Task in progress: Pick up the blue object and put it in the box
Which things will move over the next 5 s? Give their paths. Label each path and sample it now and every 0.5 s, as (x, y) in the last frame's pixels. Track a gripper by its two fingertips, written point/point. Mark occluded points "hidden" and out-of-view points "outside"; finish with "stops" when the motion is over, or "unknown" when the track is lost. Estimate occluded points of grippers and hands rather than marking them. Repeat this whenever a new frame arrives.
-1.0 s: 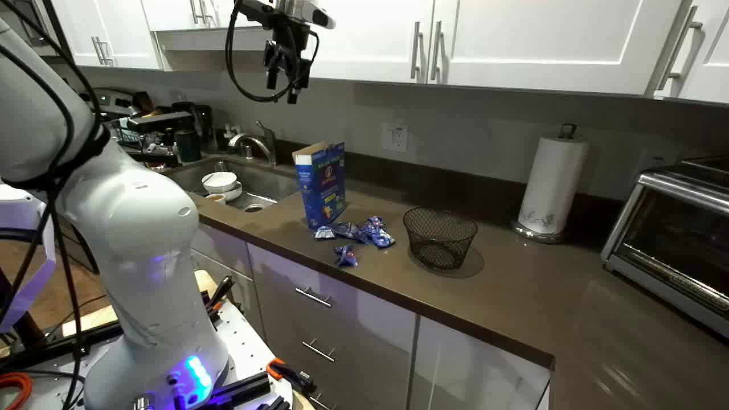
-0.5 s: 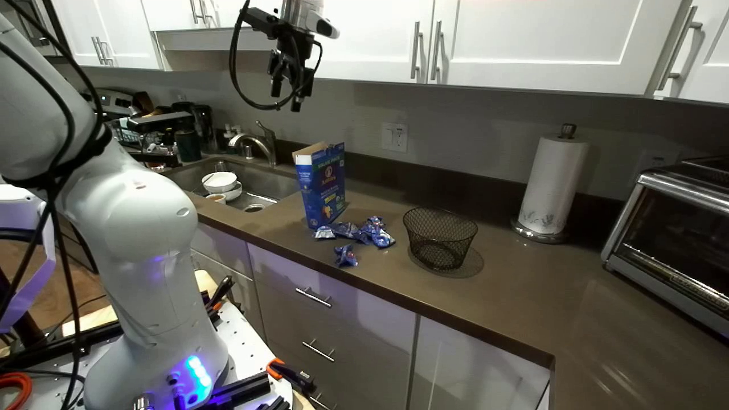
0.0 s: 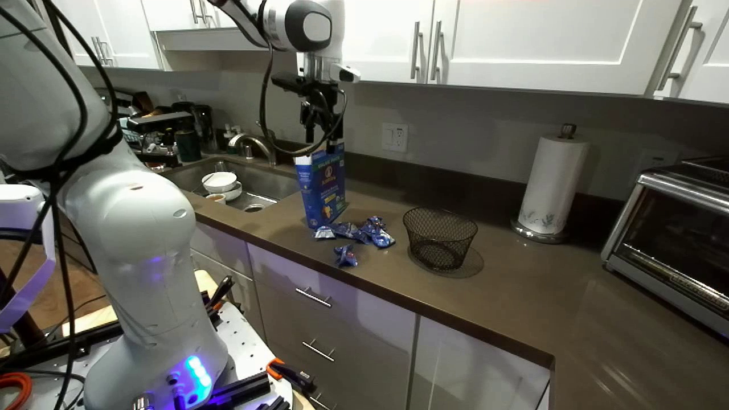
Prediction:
blue snack packet: (345, 256) (345, 256) (345, 256) (345, 256) (345, 256) (345, 256) (344, 255) (341, 246) (334, 224) (327, 192) (322, 164)
gripper: (329, 153)/(311, 143) (343, 186)/(325, 175) (344, 194)/(327, 183) (348, 219)/(331, 208) (358, 239)/(341, 227) (358, 260)/(343, 246) (352, 267)/(341, 257) (349, 257)/(346, 255) (344, 233)/(343, 231) (339, 198)/(337, 197) (334, 168)/(333, 168)

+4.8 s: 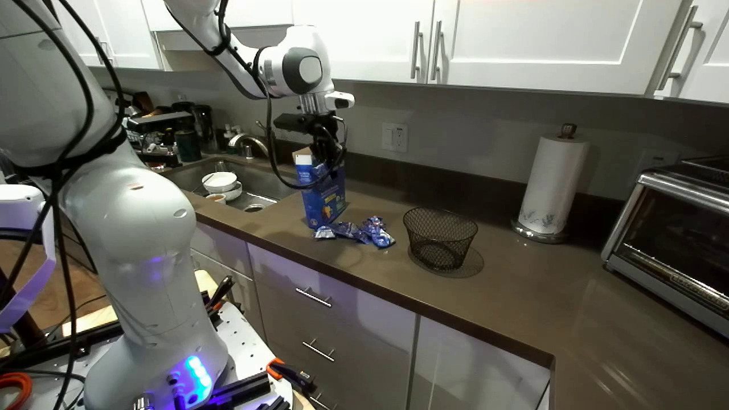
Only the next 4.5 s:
blue snack packet: (323, 173) (320, 151) (316, 142) (312, 134) (313, 133) (316, 134) (316, 139) hidden hidden hidden
gripper: (334, 178)/(332, 178) (335, 155)/(333, 155) (332, 142)/(330, 143) (325, 135)/(323, 136) (323, 128)/(321, 128) (326, 132)/(323, 133) (324, 139)/(322, 139) (322, 141)/(316, 142) (327, 140)/(309, 141) (329, 141)/(305, 142)

